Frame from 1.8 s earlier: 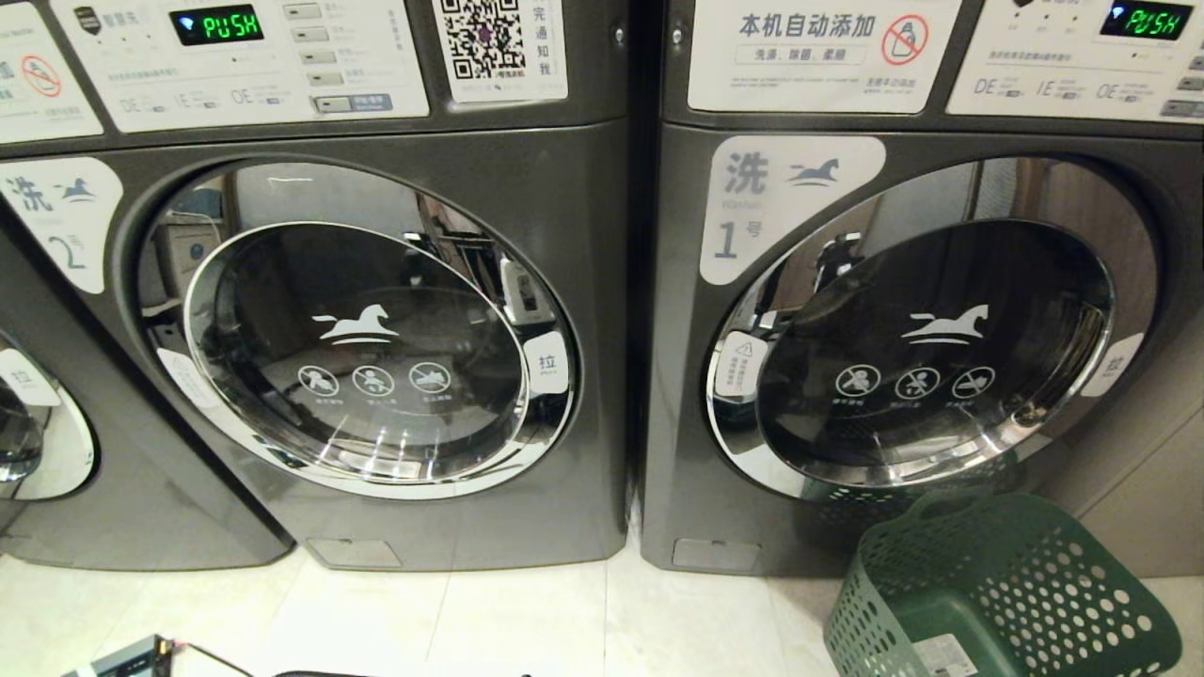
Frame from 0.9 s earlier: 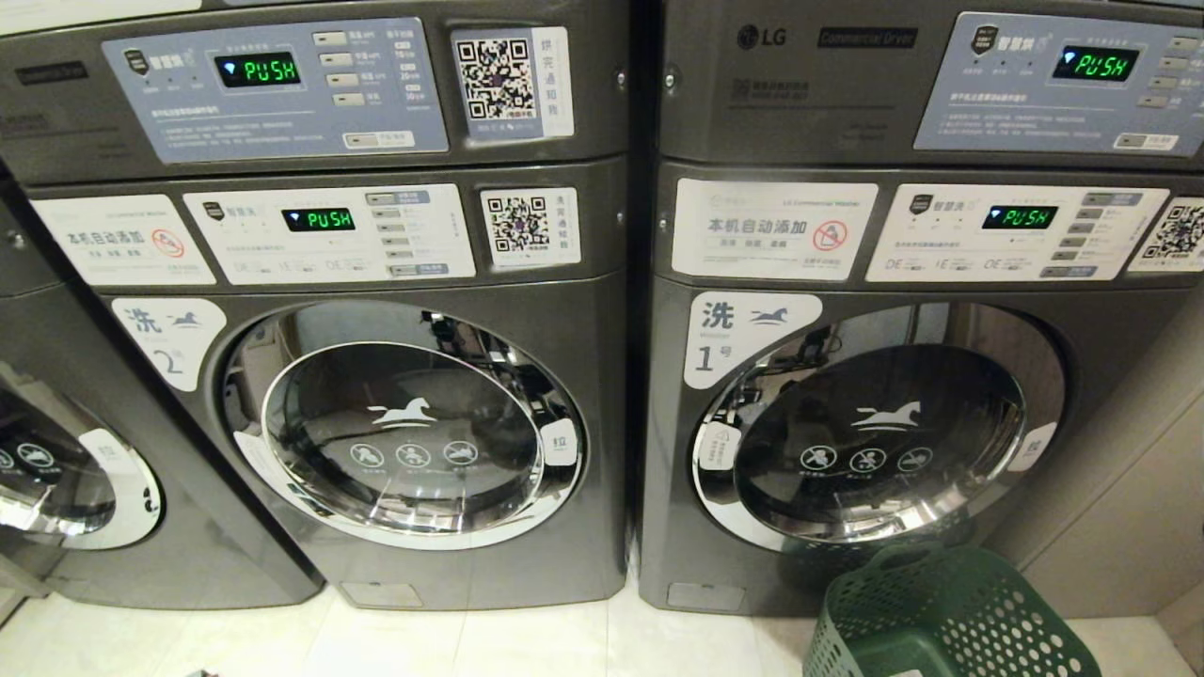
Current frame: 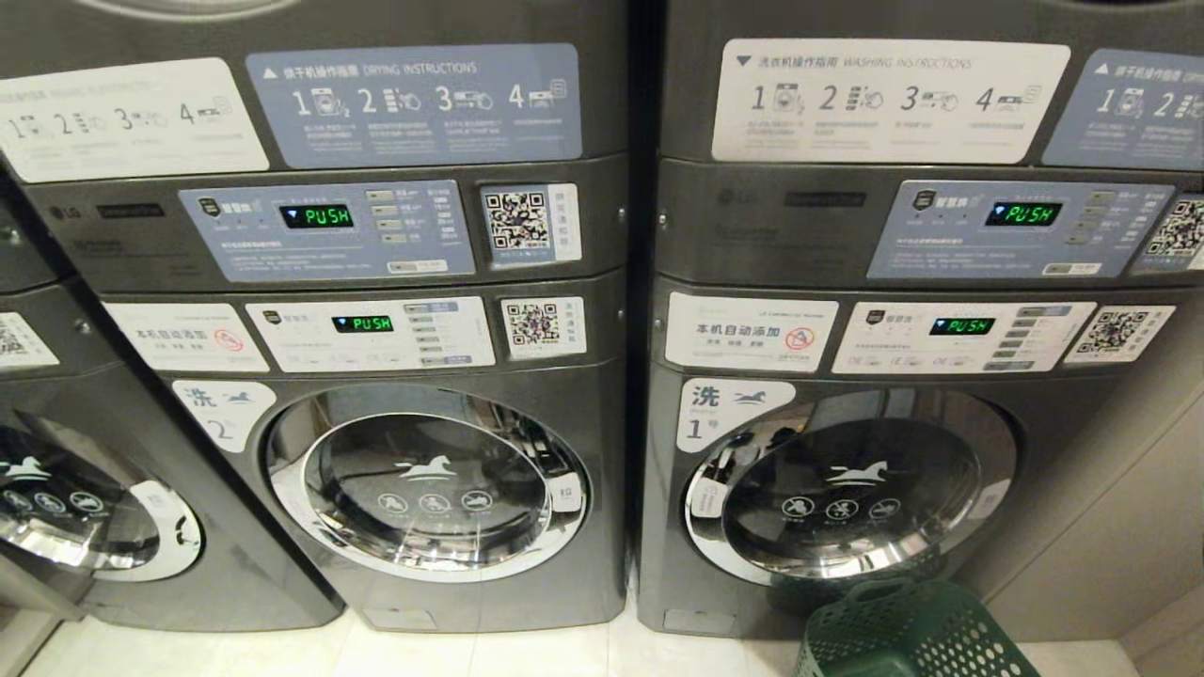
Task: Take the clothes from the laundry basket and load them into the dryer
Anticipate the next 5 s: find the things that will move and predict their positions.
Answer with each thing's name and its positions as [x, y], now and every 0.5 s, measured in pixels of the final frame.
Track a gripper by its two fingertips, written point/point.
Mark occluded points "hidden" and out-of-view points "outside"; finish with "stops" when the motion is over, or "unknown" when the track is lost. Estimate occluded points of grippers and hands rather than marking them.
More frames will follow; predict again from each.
round dryer door: hidden [865, 11] [865, 28] [865, 48] [865, 58] [865, 68] [865, 72] [865, 79] [865, 82] [863, 85] [851, 85]

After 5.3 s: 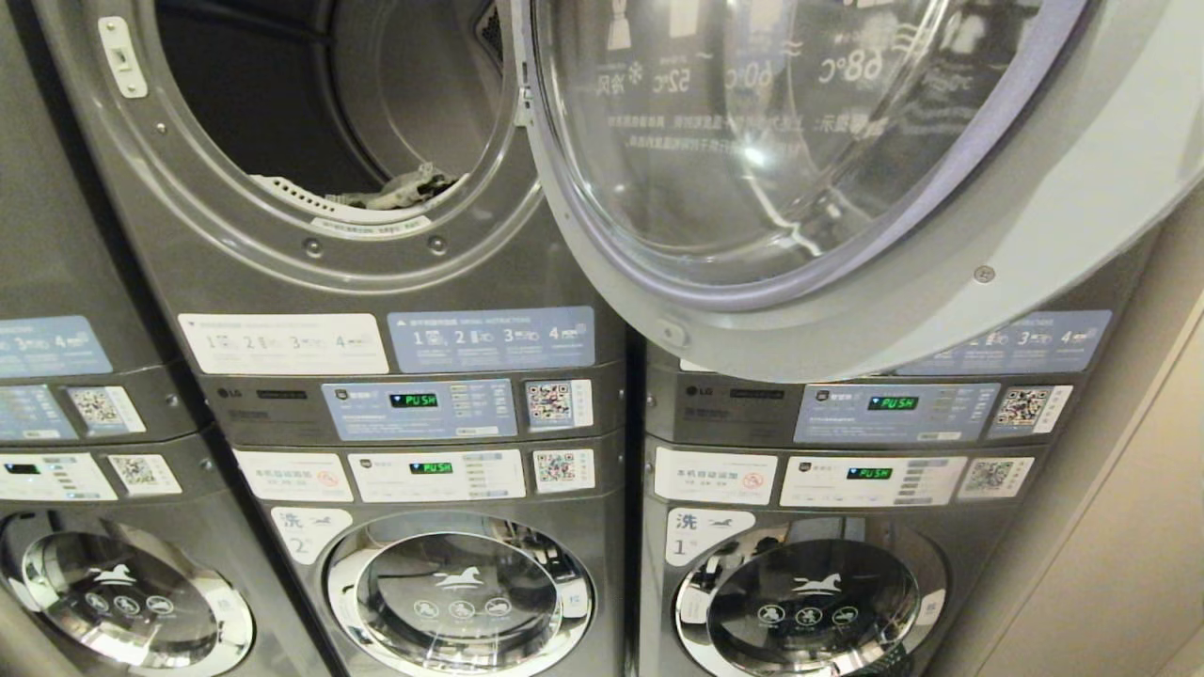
round dryer door: [847, 85] [838, 85] [837, 85] [828, 88] [813, 94] [263, 101] [263, 66] [282, 66] [301, 66] stops
right gripper: outside outside outside outside [1025, 135]/[1020, 154] [834, 56]/[841, 93] [879, 284]/[871, 303] outside outside outside outside

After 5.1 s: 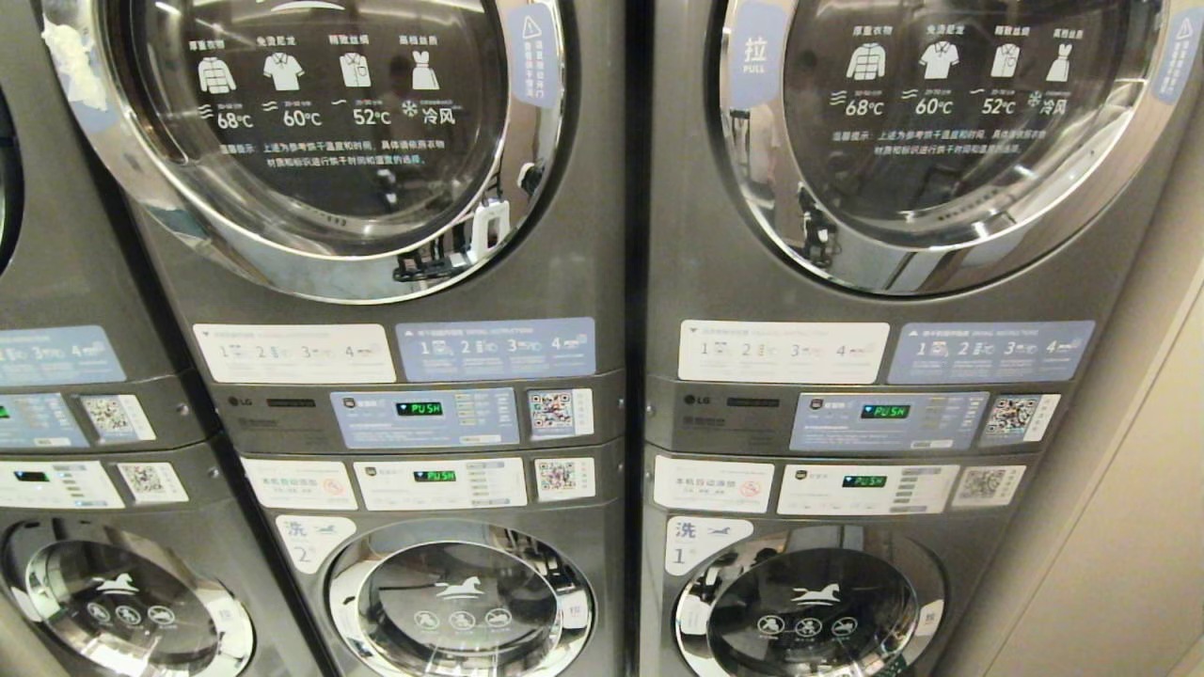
round dryer door: [308, 66] [293, 62] [248, 55] [237, 54] [239, 55] [241, 56] [241, 56] [244, 56] [254, 56] stops
left gripper: outside outside outside outside outside outside outside outside outside [128, 169]/[117, 165] [71, 164]/[61, 156]

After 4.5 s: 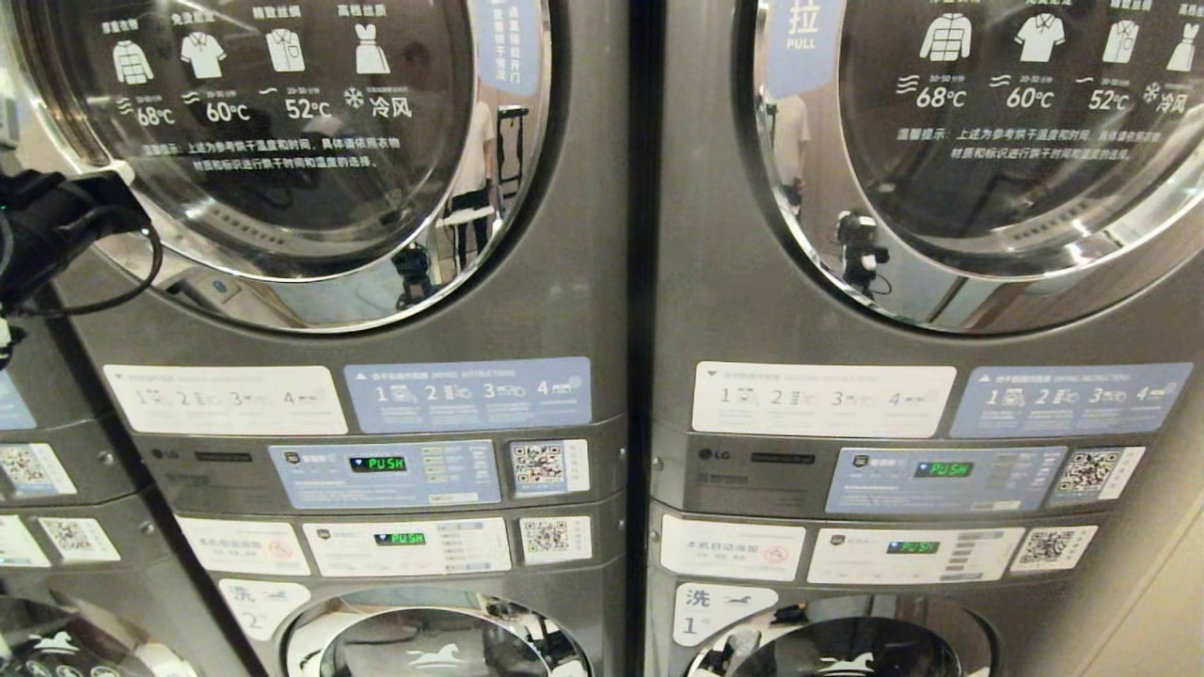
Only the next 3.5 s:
left gripper: [128, 169]/[117, 165] [67, 163]/[57, 155] [15, 158]/[6, 147] [30, 493]/[23, 508] outside outside outside outside

